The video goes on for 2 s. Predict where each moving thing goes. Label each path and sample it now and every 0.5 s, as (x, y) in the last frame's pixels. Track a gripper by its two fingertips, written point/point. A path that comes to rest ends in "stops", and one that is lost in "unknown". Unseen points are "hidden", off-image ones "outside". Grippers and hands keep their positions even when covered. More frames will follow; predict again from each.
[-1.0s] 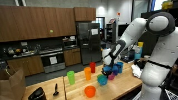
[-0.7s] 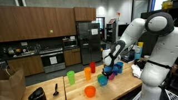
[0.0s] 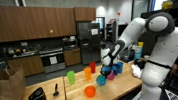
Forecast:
blue plastic bowl: (101, 80) (100, 82) (99, 84) stops
gripper: (106, 78)/(106, 78) (106, 80)/(106, 80) (104, 82)/(104, 82) (103, 84)/(101, 85) (103, 82)/(96, 82)

